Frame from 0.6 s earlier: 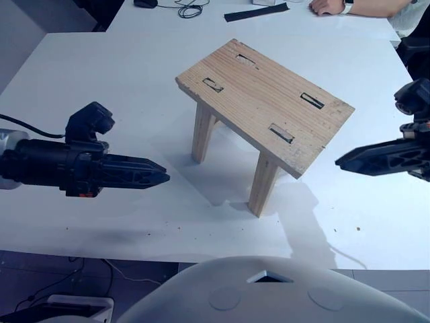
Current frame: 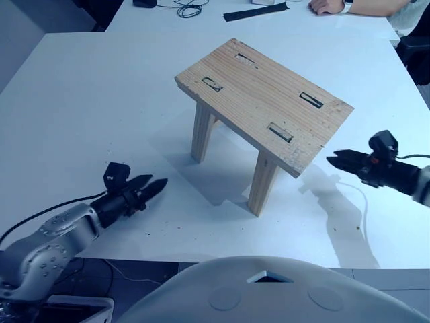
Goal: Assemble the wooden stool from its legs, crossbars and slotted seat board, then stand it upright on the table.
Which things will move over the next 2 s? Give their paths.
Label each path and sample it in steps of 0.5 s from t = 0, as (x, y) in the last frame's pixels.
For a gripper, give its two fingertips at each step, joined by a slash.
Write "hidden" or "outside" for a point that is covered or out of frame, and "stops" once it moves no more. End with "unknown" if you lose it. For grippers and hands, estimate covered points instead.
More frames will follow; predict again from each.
left gripper: (153, 175)/(168, 179) (163, 127)/(171, 124) (171, 101)/(175, 95) (173, 107)/(176, 101) (173, 109)/(175, 102)
right gripper: (333, 153)/(327, 158) (314, 122)/(312, 120) (304, 102)/(305, 96) (304, 101)/(306, 95) (300, 102)/(302, 96)

